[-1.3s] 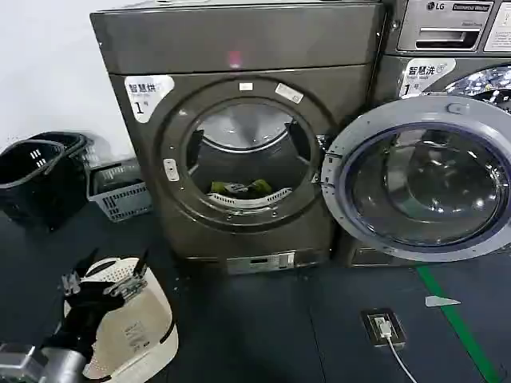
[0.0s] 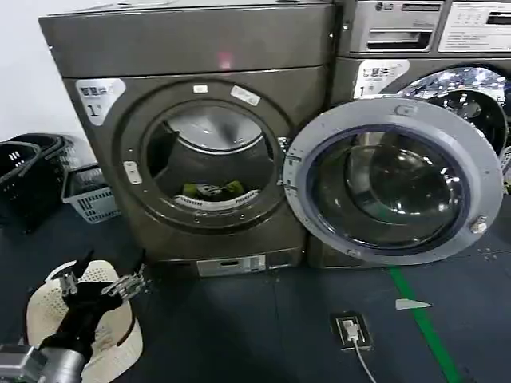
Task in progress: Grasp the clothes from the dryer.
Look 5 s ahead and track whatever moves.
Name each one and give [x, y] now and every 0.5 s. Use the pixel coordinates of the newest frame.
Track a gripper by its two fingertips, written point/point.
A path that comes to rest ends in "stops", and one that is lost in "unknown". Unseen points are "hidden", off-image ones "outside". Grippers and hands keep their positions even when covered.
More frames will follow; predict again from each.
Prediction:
yellow-green and black garment: [212, 191] [202, 191] [200, 191] [196, 194] [188, 203] [182, 213] [179, 223] [176, 227] stops
robot's left gripper: [108, 244]/[148, 243] [108, 243]/[148, 243] [108, 243]/[148, 243] [107, 240]/[148, 241] [108, 242]/[149, 243] [108, 241]/[149, 242] [109, 241]/[149, 241] [112, 233]/[153, 235] [135, 216]/[168, 218] [173, 185]/[198, 192] [204, 193]/[217, 210]

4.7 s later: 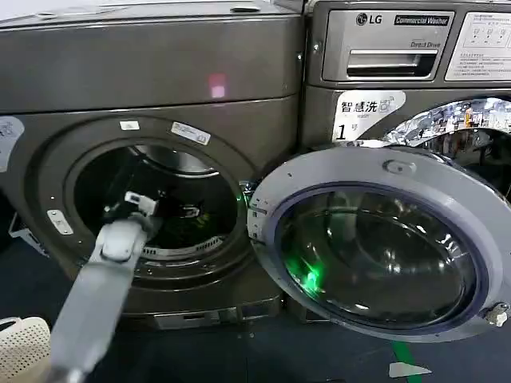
yellow-green and black garment: [176, 227] [176, 227] [176, 227] [176, 227] [176, 227] [176, 227] [186, 224] [201, 209] [200, 198] [190, 195] [179, 191]
robot's left gripper: [188, 184]/[209, 195] [205, 196]/[214, 215] [190, 209]/[192, 230] [195, 222]/[196, 242] [202, 240]/[202, 249] [201, 249]/[201, 249] [206, 237]/[206, 237] [217, 194]/[217, 194] [199, 163]/[199, 163] [176, 168]/[176, 168] [173, 174]/[173, 174]

